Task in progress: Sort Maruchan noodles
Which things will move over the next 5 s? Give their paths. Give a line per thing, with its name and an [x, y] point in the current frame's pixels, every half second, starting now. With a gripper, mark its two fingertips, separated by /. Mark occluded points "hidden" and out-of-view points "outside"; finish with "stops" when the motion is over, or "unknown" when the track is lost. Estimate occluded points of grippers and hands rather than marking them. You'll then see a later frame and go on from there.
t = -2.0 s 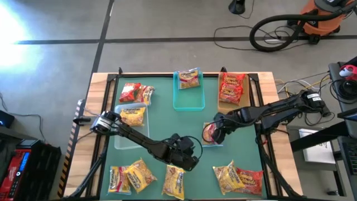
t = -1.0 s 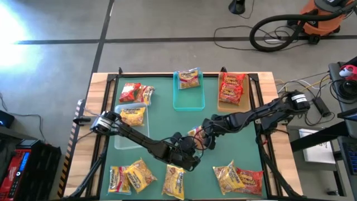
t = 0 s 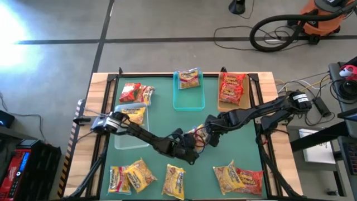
robot's right gripper: [210, 135]/[213, 130] [208, 134]/[210, 130] [208, 134]/[210, 130] [207, 133]/[210, 130] [203, 137]/[207, 131] [201, 137]/[206, 133] [203, 136]/[208, 132] [201, 138]/[206, 134] [198, 139]/[202, 135] [200, 140]/[201, 138] [201, 140]/[201, 139]

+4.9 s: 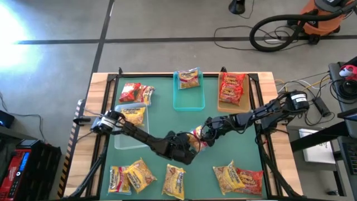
pink and yellow Maruchan noodle packet: [199, 138] [203, 134] [206, 108] [203, 97] [198, 91] [193, 85] [191, 86] [190, 91] stops
robot's left gripper: [189, 140]/[190, 141] [188, 141]/[189, 142] [190, 138]/[191, 138] [190, 128]/[191, 128] [189, 118]/[190, 118] [185, 118]/[187, 118] [180, 116]/[182, 117] [180, 117]/[181, 117] [180, 118]/[181, 118] [177, 114]/[178, 115] [160, 97]/[161, 97]
robot's right gripper: [200, 140]/[201, 139] [206, 137]/[206, 136] [209, 108]/[210, 106] [209, 97]/[210, 95] [205, 89]/[206, 87] [198, 85]/[198, 83] [194, 87]/[194, 85] [192, 84]/[193, 80] [195, 87]/[196, 84] [195, 99]/[196, 97] [188, 97]/[189, 95]

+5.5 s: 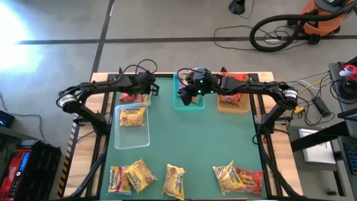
pink and yellow Maruchan noodle packet: [144, 95] [148, 96] [152, 97] [153, 97] [153, 98] [155, 99] [157, 101] [159, 103] [159, 104] [159, 104] [161, 108]
robot's left gripper: [147, 89]/[148, 89] [139, 91]/[140, 91] [146, 95]/[148, 95] [152, 93]/[153, 93] [148, 94]/[149, 94] [155, 101]/[156, 101] [159, 97]/[160, 97] [161, 98]/[162, 99] [159, 97]/[160, 97] [159, 100]/[160, 101] [162, 104]/[163, 104]
robot's right gripper: [178, 92]/[180, 90] [174, 94]/[175, 92] [174, 95]/[175, 94] [172, 102]/[174, 101] [168, 102]/[170, 101] [168, 102]/[170, 101] [169, 105]/[171, 104] [175, 99]/[176, 98] stops

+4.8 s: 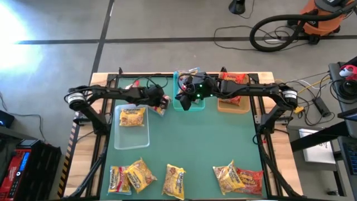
pink and yellow Maruchan noodle packet: [160, 104] [164, 114] [164, 118] [163, 119] [175, 127] [189, 135] [193, 138] [192, 141] [191, 146] [197, 138] [192, 125]
robot's left gripper: [159, 102]/[160, 102] [160, 110]/[161, 111] [169, 125]/[170, 126] [163, 112]/[164, 112] [170, 124]/[171, 124] [193, 130]/[194, 131] [187, 130]/[188, 131] [183, 134]/[184, 136] [184, 143]/[184, 144] [193, 140]/[194, 141] [188, 127]/[189, 128]
robot's right gripper: [176, 97]/[177, 95] [177, 98]/[178, 97] [181, 101]/[182, 99] [190, 109]/[191, 107] [194, 113]/[195, 110] [202, 114]/[202, 111] [208, 119]/[210, 117] [212, 123]/[213, 121] [220, 114]/[221, 113] [216, 118]/[217, 116] [215, 120]/[216, 119]

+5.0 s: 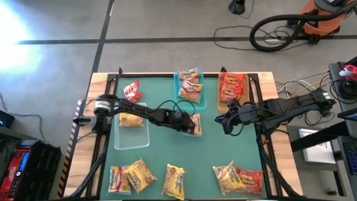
pink and yellow Maruchan noodle packet: [192, 125] [192, 125] [191, 125] [189, 126] [188, 126] [187, 126] [187, 126] [186, 126] [188, 120] [191, 111] [194, 101]
robot's left gripper: [188, 128]/[189, 128] [187, 124]/[188, 124] [184, 125]/[185, 125] [182, 125]/[183, 126] [182, 126]/[183, 126] [181, 127]/[182, 127] [181, 127]/[182, 127] [181, 127]/[182, 127] [181, 129]/[182, 129] [177, 129]/[178, 130] [177, 135]/[178, 135]
robot's right gripper: [215, 120]/[216, 118] [213, 126]/[215, 124] [211, 128]/[213, 127] [202, 127]/[205, 125] [196, 128]/[202, 124] [190, 124]/[196, 120] [186, 124]/[192, 121] [186, 125]/[191, 122] [186, 127]/[189, 124] [188, 127]/[189, 126] [194, 107]/[196, 106]

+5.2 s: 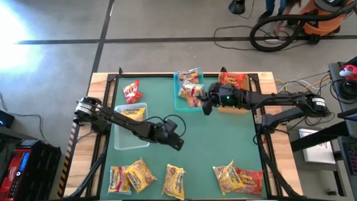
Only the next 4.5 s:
yellow Maruchan noodle packet: [174, 181] [174, 181] [174, 181] [174, 181] [174, 181] [174, 181] [174, 181] [178, 169] [183, 153] [185, 145]
robot's left gripper: [178, 135]/[179, 136] [178, 135]/[179, 136] [178, 135]/[179, 136] [179, 147]/[180, 148] [169, 175]/[170, 176] [165, 181]/[166, 182] [168, 189]/[169, 190] [174, 179]/[175, 180] [186, 155]/[188, 155] [183, 146]/[184, 147]
robot's right gripper: [198, 97]/[199, 95] [198, 94]/[199, 92] [199, 94]/[202, 89] [198, 99]/[200, 96] [197, 130]/[198, 127] [201, 150]/[202, 146] [196, 168]/[198, 163] [195, 177]/[197, 172] [196, 176]/[198, 170] [193, 160]/[196, 156]

